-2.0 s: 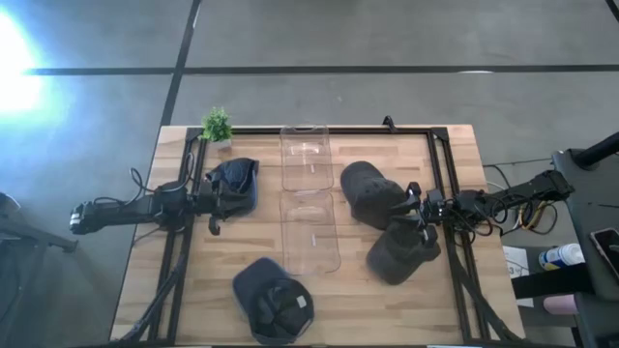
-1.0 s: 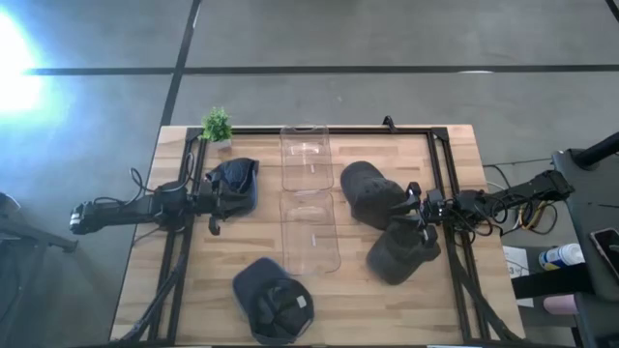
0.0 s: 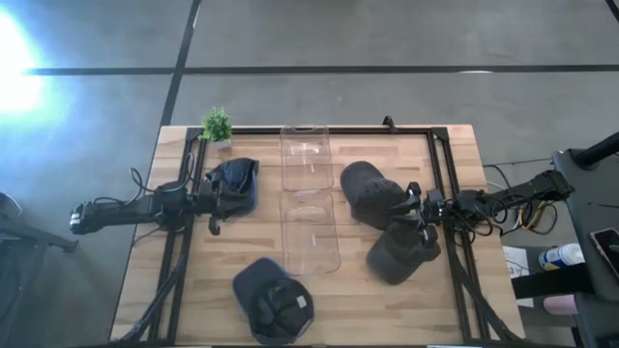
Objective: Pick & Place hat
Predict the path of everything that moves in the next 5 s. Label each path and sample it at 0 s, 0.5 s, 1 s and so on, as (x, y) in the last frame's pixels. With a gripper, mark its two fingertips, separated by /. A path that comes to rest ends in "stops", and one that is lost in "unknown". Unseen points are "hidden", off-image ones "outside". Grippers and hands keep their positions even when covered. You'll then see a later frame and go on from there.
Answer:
robot's left gripper: (247, 198)/(247, 205) (247, 198)/(247, 205) (247, 198)/(247, 205) (247, 198)/(247, 205) (247, 196)/(247, 203) (247, 198)/(246, 199) (247, 199)/(246, 198) (247, 193)/(245, 192) stops
robot's right gripper: (392, 217)/(390, 210) (392, 217)/(390, 210) (391, 217)/(390, 209) (396, 209)/(393, 204) (393, 206)/(389, 203) (382, 191)/(386, 188) (362, 165)/(371, 159) (359, 157)/(363, 148) (355, 162)/(357, 155) (356, 159)/(358, 154) (358, 172)/(360, 168)

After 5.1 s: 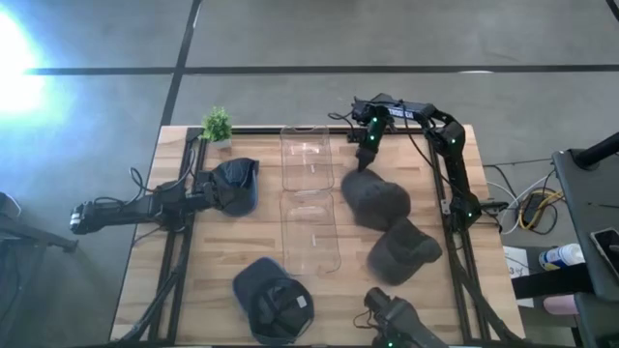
black baseball cap: (375, 200) (375, 205) (375, 205) (375, 205) (375, 205) (372, 204) (365, 184) (358, 163) (305, 147) (300, 157) (308, 164)
robot's right gripper: (358, 172)/(359, 168) (358, 174)/(359, 171) (359, 174)/(361, 170) (378, 172)/(381, 163) (399, 200)/(403, 190) (389, 203)/(392, 193) (382, 196)/(382, 196) (382, 150)/(382, 150) (321, 124)/(321, 124) (316, 149)/(316, 149) (328, 156)/(336, 155)

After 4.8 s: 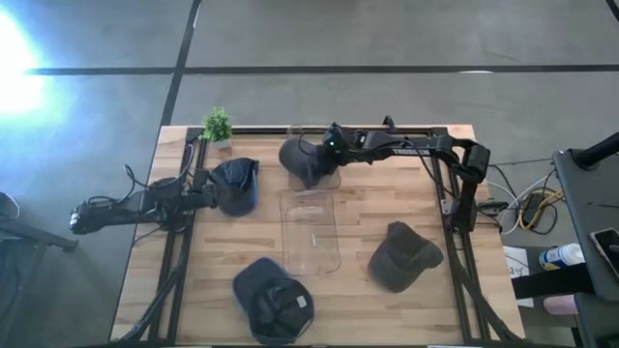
black baseball cap: (308, 163) (309, 164) (309, 164) (309, 164) (309, 164) (309, 164) (309, 164) (309, 164) (307, 167) (296, 178) (296, 178)
black baseball cap: (403, 257) (403, 257) (403, 257) (403, 257) (403, 257) (392, 243) (379, 226) (350, 170) (316, 149) (301, 174) (300, 176)
clear plastic bin: (312, 158) (315, 158) (315, 158) (315, 158) (315, 158) (315, 158) (315, 158) (315, 158) (312, 159) (303, 172) (303, 172)
clear plastic bin: (309, 232) (309, 232) (309, 232) (309, 232) (309, 232) (309, 232) (309, 232) (309, 232) (309, 234) (313, 250) (313, 250)
robot's right gripper: (328, 157)/(332, 157) (343, 160)/(353, 155) (391, 231)/(395, 218) (422, 272)/(423, 258) (413, 269)/(412, 255) (412, 273)/(412, 267) (386, 257)/(386, 257) (348, 163)/(349, 163) (313, 151)/(314, 151) (301, 177)/(302, 177) (302, 171)/(306, 168)

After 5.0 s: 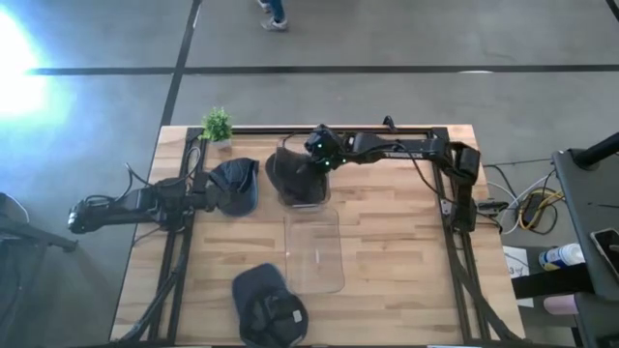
navy baseball cap: (233, 187) (233, 187) (233, 187) (233, 187) (233, 187) (233, 187) (229, 187) (229, 188) (257, 202) (286, 215) (303, 223)
robot's left gripper: (241, 196)/(241, 195) (235, 192)/(237, 193) (245, 183)/(249, 184) (247, 173)/(260, 177) (252, 174)/(265, 178) (250, 174)/(263, 177) (242, 175)/(254, 180) (242, 179)/(243, 179) (245, 175)/(245, 175) (272, 201)/(272, 201) (294, 214)/(294, 214)
robot's right gripper: (302, 171)/(306, 168) (318, 155)/(326, 146) (341, 157)/(350, 148) (347, 162)/(357, 154) (348, 161)/(357, 153) (348, 161)/(358, 153) (349, 162)/(359, 154) (352, 166)/(361, 158) (350, 163)/(360, 155) (347, 163)/(358, 158) (360, 177)/(373, 174)

